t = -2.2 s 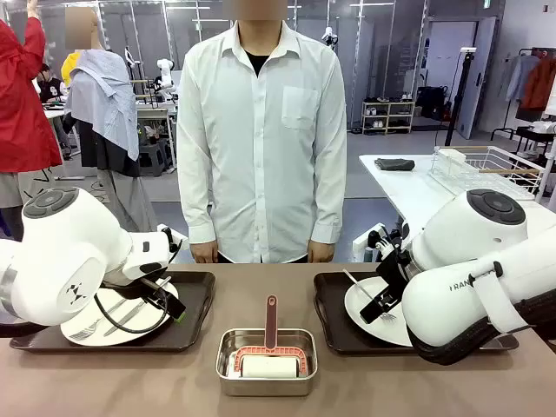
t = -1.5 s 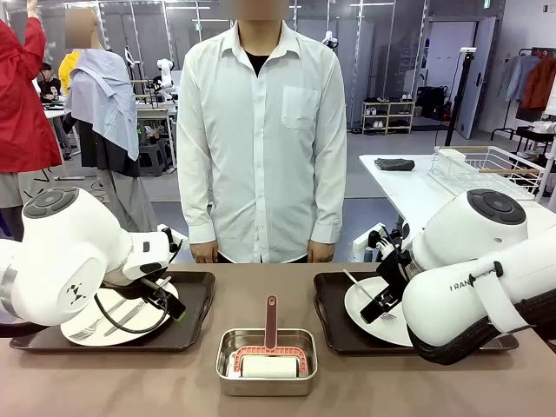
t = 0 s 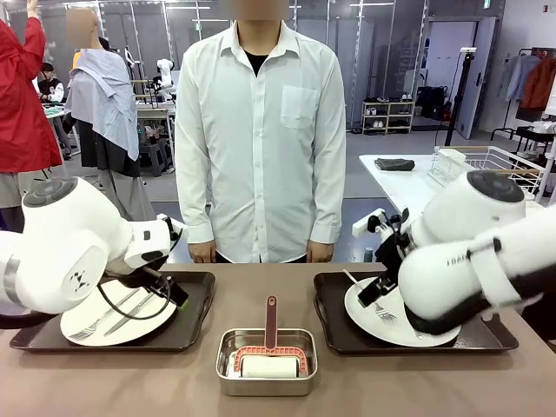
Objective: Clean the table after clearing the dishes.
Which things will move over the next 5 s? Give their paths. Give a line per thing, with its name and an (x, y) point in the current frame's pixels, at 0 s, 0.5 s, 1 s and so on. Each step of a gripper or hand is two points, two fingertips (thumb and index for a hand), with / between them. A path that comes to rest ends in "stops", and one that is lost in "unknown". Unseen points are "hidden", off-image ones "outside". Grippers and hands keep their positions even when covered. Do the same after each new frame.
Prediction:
dark brown tray: (114, 312) (114, 312) (114, 312) (114, 312) (114, 312) (114, 312) (115, 309) (146, 281) (231, 242) (339, 205) (384, 192)
white plate: (120, 310) (120, 310) (120, 310) (120, 310) (120, 310) (120, 310) (121, 308) (150, 281) (233, 240) (340, 202) (383, 189)
silver fork: (104, 315) (104, 315) (104, 315) (104, 315) (104, 315) (104, 315) (106, 312) (137, 284) (222, 243) (332, 204) (377, 190)
silver table knife: (137, 307) (137, 307) (137, 307) (137, 307) (137, 307) (137, 307) (138, 305) (166, 279) (244, 239) (343, 200) (383, 187)
hand on the left: (214, 261)/(208, 268) (214, 261)/(208, 268) (215, 261)/(208, 268) (215, 261)/(208, 268) (196, 260)/(190, 266) (116, 263)/(109, 271) (81, 273)/(69, 277) (104, 256)/(91, 259) (183, 230)/(173, 234) (290, 210)/(282, 215) (359, 203)/(352, 209)
hand on the right: (308, 260)/(314, 267) (308, 260)/(314, 267) (308, 260)/(314, 267) (308, 260)/(314, 267) (292, 258)/(298, 265) (235, 270)/(243, 281) (209, 276)/(217, 287) (229, 258)/(237, 265) (279, 223)/(286, 227) (339, 186)/(347, 186) outside
robot's left gripper: (184, 307)/(156, 289) (162, 258)/(142, 260) (76, 228)/(63, 252) outside outside outside stops
robot's right gripper: (391, 284)/(363, 302) (402, 252)/(380, 247) (479, 249)/(467, 222) outside outside stops

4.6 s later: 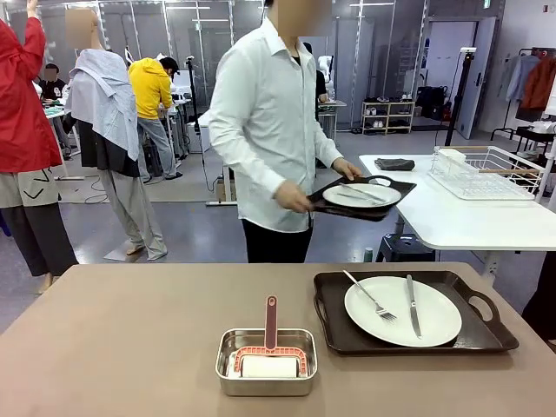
dark brown tray: (361, 198) (390, 190) (410, 185) (414, 184) stops
white plate: (361, 195) (389, 188) (407, 183) (410, 182) stops
silver fork: (354, 196) (383, 189) (403, 184) (407, 183) (409, 182) (409, 181) (410, 172) (411, 164) (410, 146) (408, 127) hidden
silver table knife: (363, 192) (388, 185) (405, 181) (408, 179) stops
dark gray cloth: (394, 164) (394, 164) (394, 164) (394, 164) (394, 164) (395, 162) (399, 151) (403, 140) (410, 133) stops
hand on the left: (311, 206)/(304, 211) (371, 202)/(364, 208) (412, 197)/(404, 205) (414, 193)/(407, 200) (413, 188)/(408, 194) (417, 181)/(414, 186) (419, 172)/(415, 178) (421, 163)/(416, 170) (421, 146)/(416, 154) (415, 129)/(412, 138) (408, 130)/(407, 140)
hand on the right: (351, 178)/(359, 177) outside outside outside outside outside outside outside (392, 122)/(400, 124) (399, 123)/(410, 123) (403, 125)/(413, 127)
robot's left gripper: outside outside outside outside outside outside (75, 235)/(61, 262) (180, 268)/(166, 280) (216, 280)/(201, 283) (216, 285)/(205, 284) (250, 290)/(250, 279)

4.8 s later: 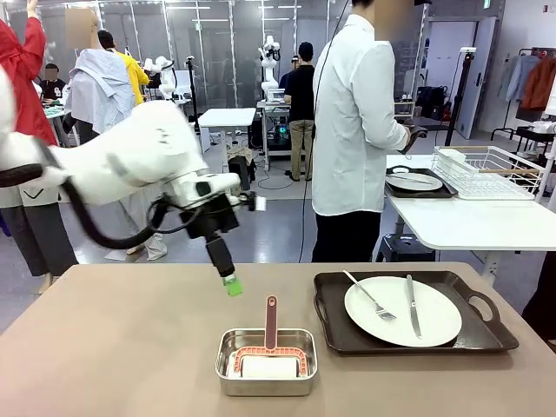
silver fork: hidden hidden (405, 116) (416, 126) (435, 143) (453, 159) hidden hidden hidden hidden hidden
silver table knife: (411, 179) (411, 179) (411, 179) (411, 179) (411, 179) (411, 179) (409, 179) (407, 156) (406, 133) (407, 131) (408, 129)
pink lint roller: (270, 346) (270, 346) (270, 346) (270, 346) (270, 346) (270, 346) (270, 344) (241, 316) (200, 292) (172, 303) (173, 308)
hand on the left: (408, 131)/(407, 141) (408, 129)/(407, 139) (407, 128)/(407, 136) (419, 132)/(419, 141) (439, 142)/(438, 149) (460, 151)/(457, 158) (412, 175)/(416, 178) (405, 156)/(407, 161) (406, 132)/(404, 140) (407, 131)/(406, 140) (409, 130)/(408, 138)
robot's left gripper: (237, 295)/(234, 285) (269, 288)/(272, 277) (273, 298)/(277, 289) (272, 312)/(276, 307) (273, 326)/(277, 322) (275, 330)/(277, 328) (274, 329)/(274, 328) (267, 299)/(265, 298) (193, 272)/(187, 273) (161, 292)/(154, 298) (158, 294)/(151, 299)

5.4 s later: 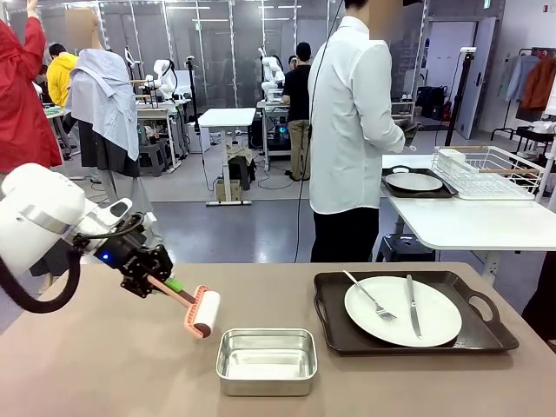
white plate: (414, 182) (414, 182) (414, 182) (412, 179) (409, 172) (408, 164) (411, 155) (414, 149) (416, 144) (443, 135) (486, 125)
silver table knife: (401, 129) (448, 118) (451, 143) (453, 157) hidden hidden hidden hidden hidden hidden hidden
pink lint roller: (191, 307) (198, 304) (184, 307) (155, 308) (102, 306) (59, 301) (43, 287) (45, 276) (46, 277) (86, 272) (152, 261)
dark gray cloth: (403, 135) (388, 140) (388, 146) (393, 151) (404, 154) (409, 155) (410, 146) (416, 136) (419, 132) (413, 135) (402, 143)
hand on the left: (402, 133)/(401, 141) (447, 123)/(449, 128) (453, 142)/(452, 149) (450, 156)/(450, 164) (434, 162)/(440, 168) (422, 160)/(429, 166) (414, 150)/(418, 158) (408, 145)/(412, 153) (408, 141)/(412, 149) (436, 134)/(438, 142) (482, 124)/(480, 133)
robot's left gripper: (182, 291)/(176, 295) (187, 290)/(182, 295) (179, 295)/(174, 301) (148, 295)/(143, 301) (89, 292)/(84, 297) (38, 288)/(31, 292) (31, 265)/(24, 268) (32, 258)/(26, 261) (33, 259)/(26, 262) (47, 256)/(40, 258) (150, 230)/(148, 228)

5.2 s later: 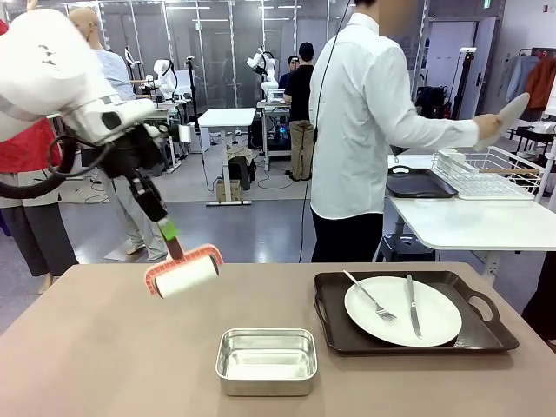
white plate: (503, 121) (504, 137) (505, 154) stops
pink lint roller: (178, 257) (218, 290) (257, 322) (266, 329) stops
dark gray cloth: (397, 146) hidden hidden hidden (393, 161) stops
hand on the left: (500, 120)/(497, 129) (509, 132)/(509, 141) (518, 144)/(521, 152) (464, 169)/(463, 178) (399, 197)/(392, 205) (366, 213)/(356, 219) (378, 210)/(369, 217) (372, 210)/(363, 217) (339, 216)/(332, 223) (280, 225)/(275, 231) (230, 231)/(226, 237)
hand on the right: outside outside outside outside (383, 160)/(392, 162) (377, 166)/(387, 164) outside outside (347, 200)/(349, 205) (332, 208)/(335, 214) (316, 219)/(319, 226)
robot's left gripper: (175, 239)/(175, 235) (237, 281)/(240, 275) (263, 309)/(266, 303) (269, 312)/(271, 306) (270, 316)/(271, 310) (268, 314)/(270, 295) (269, 304)/(272, 282) (268, 298)/(270, 275) (268, 300)/(270, 278) (268, 300)/(270, 278) (250, 241)/(241, 241)

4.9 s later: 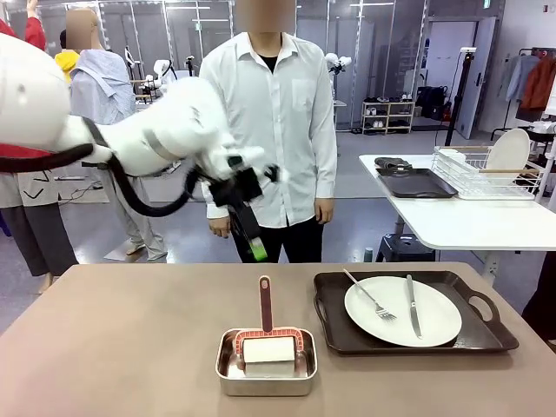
dark brown tray: (414, 313) (414, 313) (414, 313) (414, 313) (414, 313) (414, 313) (414, 312) (411, 308) (392, 258) (372, 208) (389, 177)
white plate: (403, 311) (403, 311) (403, 311) (403, 311) (403, 311) (403, 311) (403, 310) (400, 307) (388, 256) (375, 205) (388, 175)
silver fork: (370, 296) (370, 296) (370, 296) (370, 296) (370, 296) (370, 296) (370, 296) (368, 294) (364, 250) (360, 207) (376, 177)
silver table knife: (414, 306) (414, 306) (414, 306) (414, 306) (414, 306) (414, 306) (413, 305) (411, 301) (392, 252) (374, 202) (384, 174)
hand on the left: (228, 231)/(225, 237) (233, 236)/(229, 243) (244, 244)/(239, 252) (246, 250)/(241, 258) (239, 256)/(234, 263) (244, 248)/(248, 256) (303, 282)/(299, 299) (325, 288)/(313, 307) (343, 246)/(337, 266) (361, 204)/(361, 225) (387, 175)/(392, 193)
hand on the right: (317, 216)/(321, 223) (320, 237)/(324, 244) (334, 254)/(338, 261) (334, 258)/(339, 266) (323, 259)/(328, 267) (373, 250)/(380, 259) (457, 261)/(469, 275) (466, 288)/(484, 310) (417, 237)/(432, 248) (369, 186)/(380, 186) (368, 159)/(376, 158)
robot's left gripper: (261, 260)/(254, 252) (153, 187)/(148, 209) outside outside outside stops
robot's right gripper: outside outside outside outside outside outside outside outside outside outside (493, 221)/(481, 190)

